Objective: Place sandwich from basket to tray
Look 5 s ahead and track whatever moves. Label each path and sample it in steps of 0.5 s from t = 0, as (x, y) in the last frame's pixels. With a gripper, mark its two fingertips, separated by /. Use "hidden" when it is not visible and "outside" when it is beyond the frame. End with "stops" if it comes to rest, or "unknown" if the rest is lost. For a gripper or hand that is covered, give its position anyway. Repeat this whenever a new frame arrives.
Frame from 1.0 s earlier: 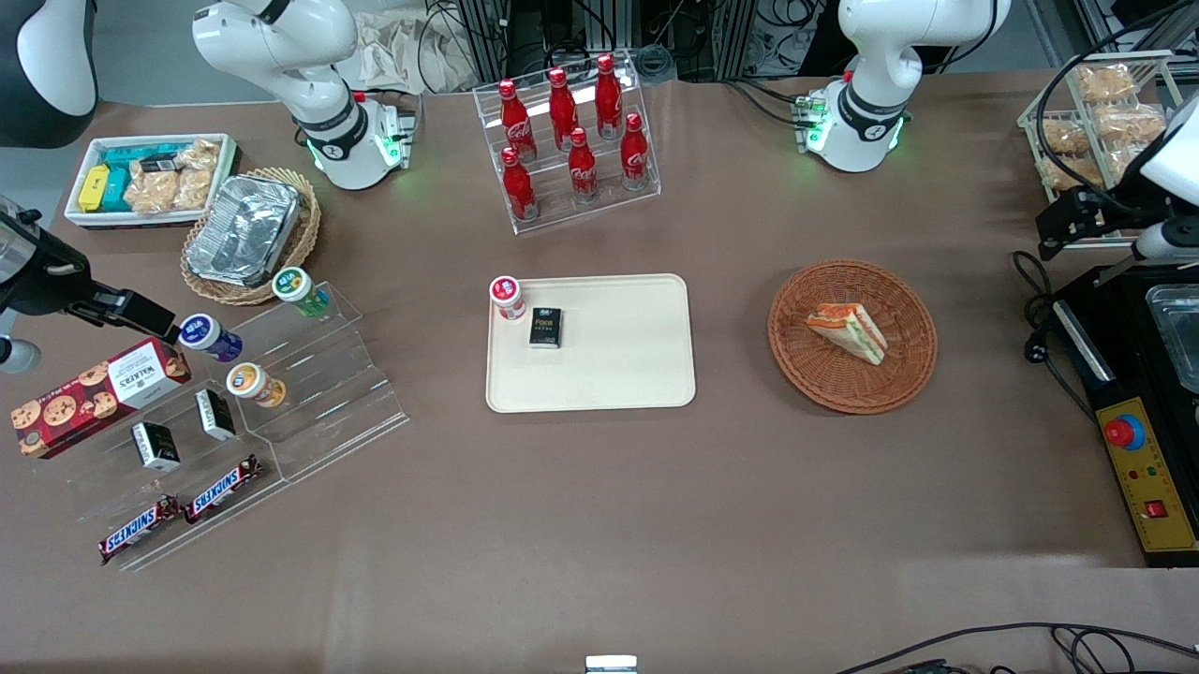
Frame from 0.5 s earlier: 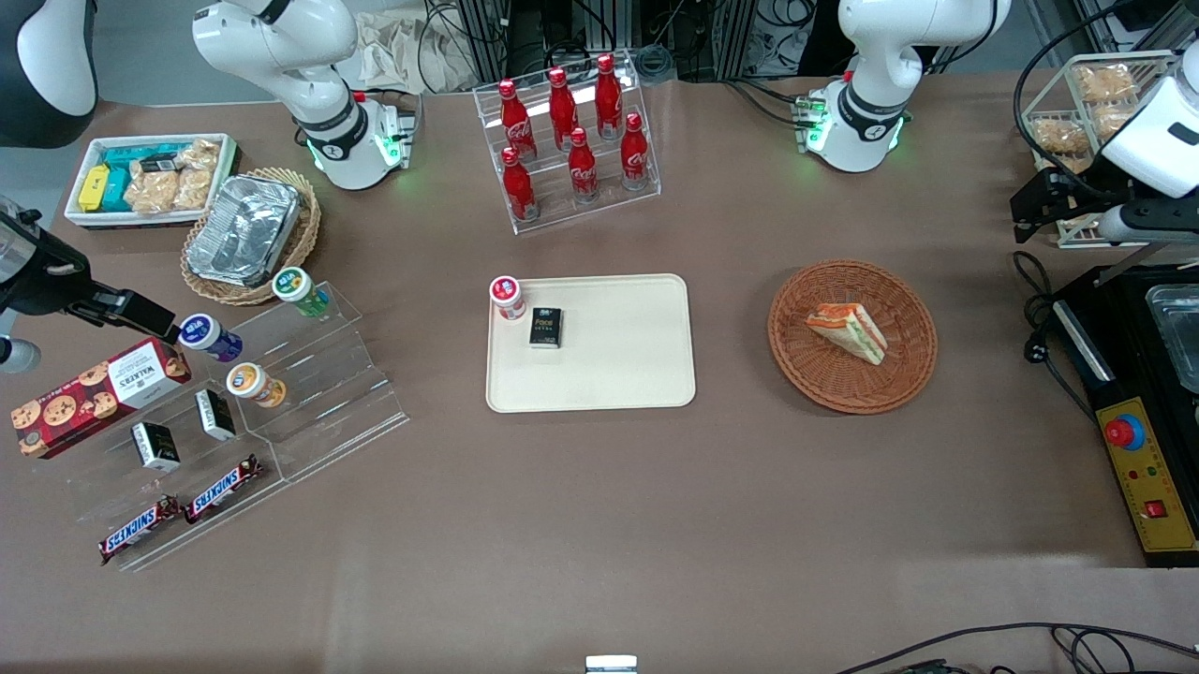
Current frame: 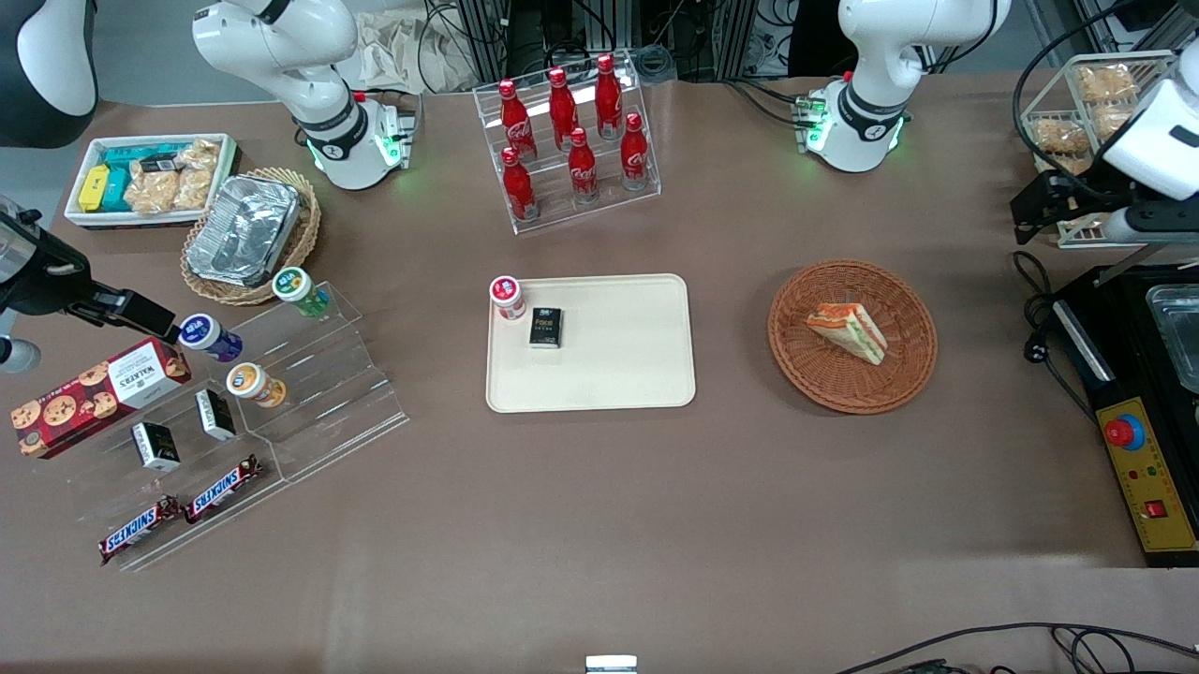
wrapped triangular sandwich: (849, 331) (849, 331) (849, 331) (849, 331) (849, 331) (849, 331) (849, 331) (849, 331) (863, 330) (904, 301) (867, 299)
gripper: (1021, 237)/(1105, 236) (971, 247)/(1047, 234) (942, 287)/(1005, 265) (896, 323)/(939, 293) (860, 328)/(893, 295) (848, 341)/(877, 307) (839, 341)/(866, 307) (844, 338)/(859, 318) (862, 333)/(867, 325) (911, 300)/(916, 292) (918, 289)/(925, 282)

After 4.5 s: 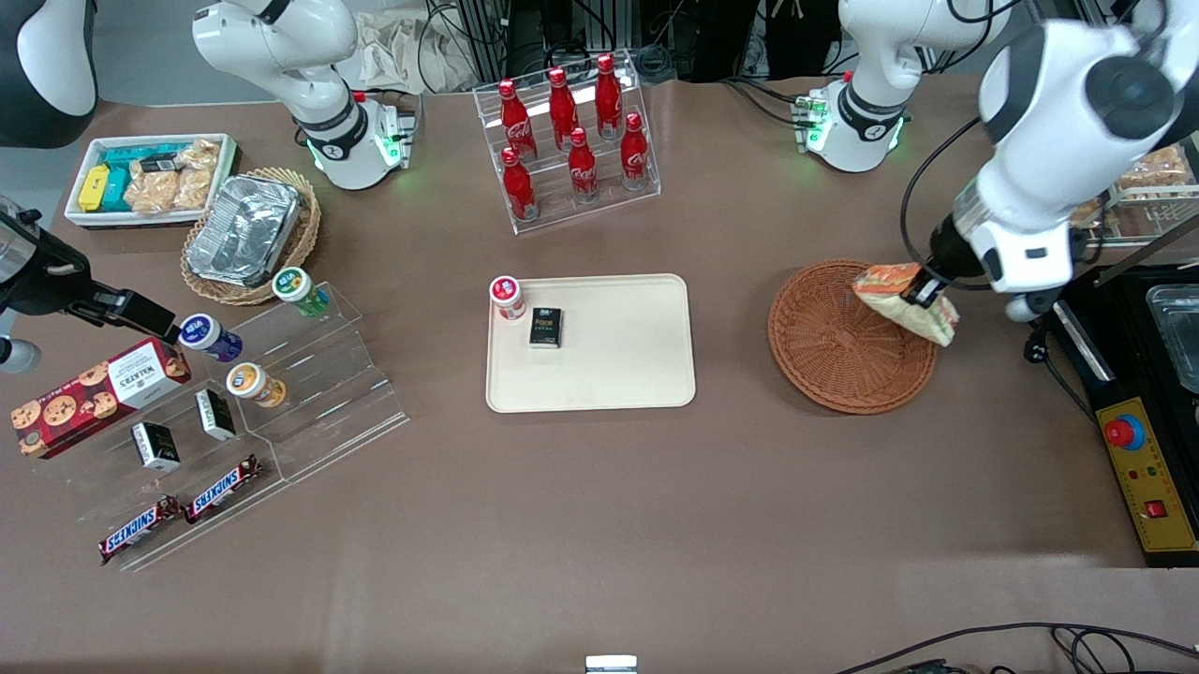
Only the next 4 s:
wrapped triangular sandwich: (907, 301) (870, 299) (833, 297) (771, 315) (702, 338) (673, 344) (661, 348) stops
gripper: (907, 303)/(913, 295) (920, 289)/(927, 282) (859, 279)/(867, 272) (755, 309)/(764, 305) (685, 320)/(693, 317) (665, 331)/(674, 329) (649, 335)/(658, 333) (642, 341)/(684, 332) (718, 349)/(773, 330)

